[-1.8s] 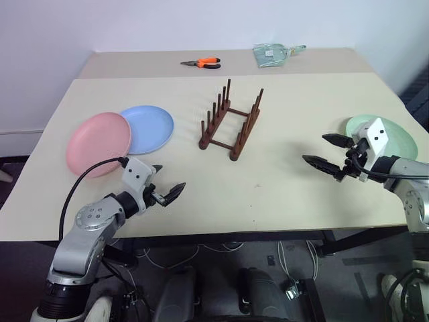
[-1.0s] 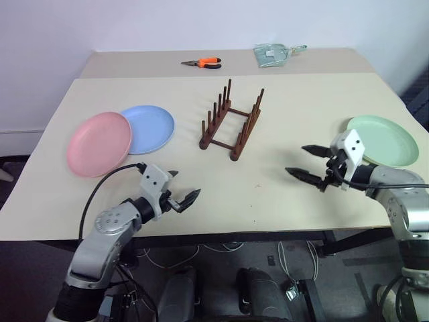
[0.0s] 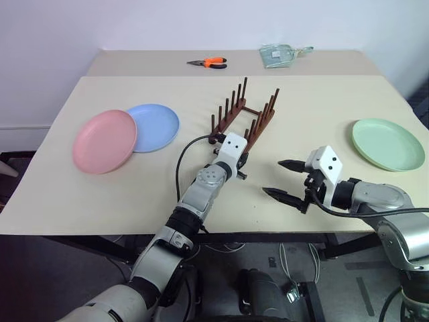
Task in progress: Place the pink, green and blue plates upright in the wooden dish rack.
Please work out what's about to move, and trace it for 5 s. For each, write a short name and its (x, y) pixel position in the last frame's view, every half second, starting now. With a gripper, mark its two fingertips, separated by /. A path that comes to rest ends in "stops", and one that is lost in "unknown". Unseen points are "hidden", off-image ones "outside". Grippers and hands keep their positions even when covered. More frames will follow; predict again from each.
wooden dish rack: (242, 121) (267, 141) (276, 148) (276, 141) (273, 134) (273, 132) stops
pink plate: (104, 142) (104, 142) (103, 142) (102, 143) (98, 144) (98, 145) (99, 145) (99, 145) stops
green plate: (388, 145) (388, 145) (386, 144) (384, 143) (380, 141) (380, 140) (381, 140) (380, 140) (386, 137) (387, 136) (378, 139)
left gripper: (238, 146)/(249, 152) (244, 155)/(253, 171) (236, 173)/(242, 189) (233, 166)/(239, 176) (228, 152)/(236, 159) (235, 156)/(244, 165) (239, 153)/(247, 162) (235, 159)/(243, 170) (233, 164)/(241, 177) (227, 159)/(236, 172) (139, 138)/(157, 139)
right gripper: (278, 162)/(262, 188) (289, 171)/(274, 197) (299, 180)/(292, 192) (302, 168)/(299, 172) (299, 156)/(296, 159) (299, 156)/(297, 160) (301, 158)/(298, 161) (335, 149)/(331, 157) (359, 143)/(356, 152) (360, 141)/(356, 149) (341, 110)/(326, 135)

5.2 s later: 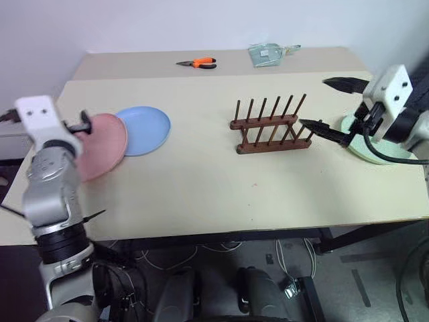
wooden dish rack: (272, 129) (283, 131) (283, 131) (281, 131) (278, 130) (276, 129) (269, 128) (271, 129) stops
pink plate: (95, 147) (105, 140) (119, 140) (165, 108) (217, 78) (269, 48) (322, 68) (321, 66) (317, 95) (315, 103) (316, 104)
green plate: (377, 138) (387, 146) (386, 146) (384, 144) (381, 143) (379, 141) (373, 137) (377, 138) stops
blue plate: (139, 131) (149, 127) (147, 125) (145, 126) (142, 127) (139, 127) (132, 130) (135, 129) stops
left gripper: (58, 121)/(84, 111) (78, 170)/(95, 164) (90, 159)/(95, 163) (89, 122)/(99, 122) (90, 93)/(107, 88) (91, 64)/(115, 53) (207, 144)/(223, 157) (204, 148)/(220, 160) stops
right gripper: (322, 81)/(299, 120) (227, 146)/(223, 184) (225, 154)/(221, 193) (240, 131)/(233, 160) (257, 103)/(247, 119) (273, 75)/(261, 79) (326, 68)/(319, 70) (329, 59)/(322, 61) (325, 84)/(318, 86) (353, 98)/(333, 106) (366, 131)/(350, 142)

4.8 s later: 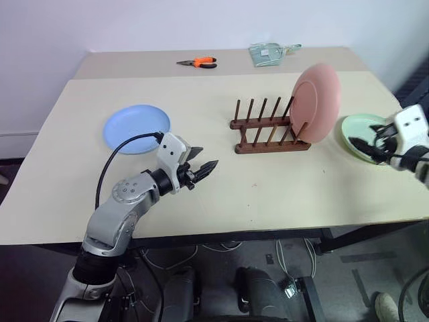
green plate: (377, 139) (381, 140) (348, 119) (315, 97) (288, 83) (290, 103) (291, 104) (290, 104) stops
blue plate: (137, 129) (139, 129) (139, 128) (139, 128) (139, 127) (139, 127) (139, 127) (155, 111) (191, 89) (212, 78) (235, 55)
left gripper: (204, 148)/(219, 160) (204, 150)/(219, 162) (201, 149)/(216, 161) (197, 149)/(212, 161) (194, 149)/(209, 160) (188, 145)/(212, 161) (140, 141)/(158, 145) (128, 118)/(136, 122) (154, 89)/(156, 96) (146, 69)/(159, 65) (130, 86)/(155, 80)
right gripper: (369, 126)/(348, 138) (360, 140)/(353, 147) (337, 116)/(330, 121) (314, 92)/(307, 96) (296, 76)/(289, 78) (306, 70)/(289, 76) (252, 92)/(242, 112) (231, 109)/(223, 141) (227, 108)/(221, 143) (222, 108)/(222, 129) (239, 79)/(237, 84)

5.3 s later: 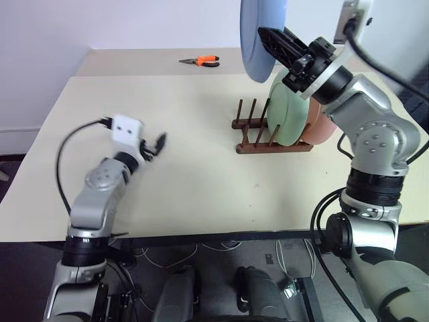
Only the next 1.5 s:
blue plate: (263, 23) (256, 66) (255, 91) (254, 105)
left gripper: (140, 127)/(166, 133) (182, 138)/(203, 150) stops
right gripper: (265, 27)/(258, 29) (260, 65)/(253, 66) (262, 77)/(252, 82) (278, 60)/(259, 80)

